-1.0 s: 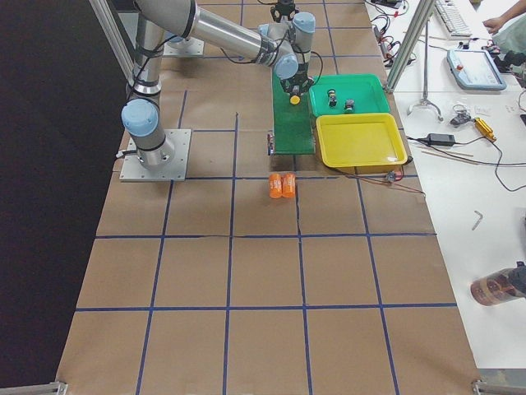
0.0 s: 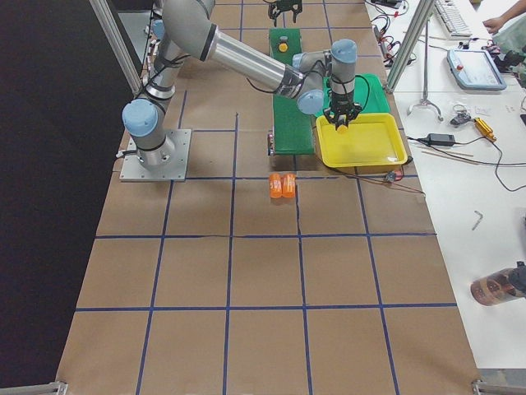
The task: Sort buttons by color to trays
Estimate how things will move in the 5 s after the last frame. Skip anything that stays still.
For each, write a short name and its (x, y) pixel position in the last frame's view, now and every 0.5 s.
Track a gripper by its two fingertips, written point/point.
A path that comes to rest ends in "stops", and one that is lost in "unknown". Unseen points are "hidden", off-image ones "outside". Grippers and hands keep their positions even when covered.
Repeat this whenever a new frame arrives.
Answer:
yellow-capped push button: (342, 125) (345, 135) (348, 146) stops
yellow-capped push button: (283, 44) hidden hidden (284, 67) (285, 70) (286, 77) (289, 83) (292, 88) (296, 94) (319, 106) (350, 120)
robot's left gripper: (291, 23)/(274, 27) (288, 4)/(274, 13) outside outside outside stops
robot's right gripper: (337, 128)/(347, 127) (329, 123)/(352, 120) (302, 95)/(325, 97) (288, 78)/(310, 80) (282, 70)/(303, 71) (280, 71)/(300, 71) (276, 85)/(295, 85) (281, 91)/(295, 91) (290, 95)/(299, 94) (309, 103)/(319, 102) (343, 119)/(352, 117)

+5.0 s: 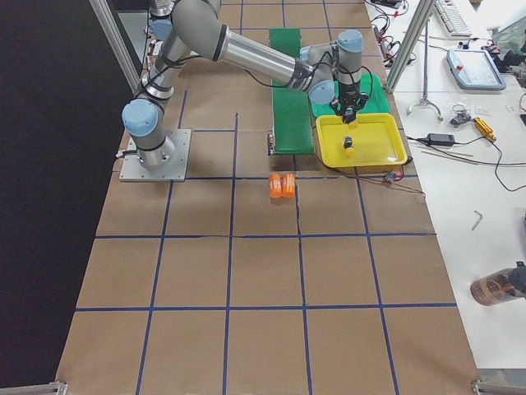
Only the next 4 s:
yellow-capped push button: (351, 120) (359, 129) (365, 135) stops
robot's right gripper: (343, 120)/(353, 117) (348, 124)/(366, 119) (344, 110)/(366, 105) (327, 82)/(348, 90) (317, 63)/(327, 77) (305, 60)/(306, 76) (297, 61)/(296, 77) stops

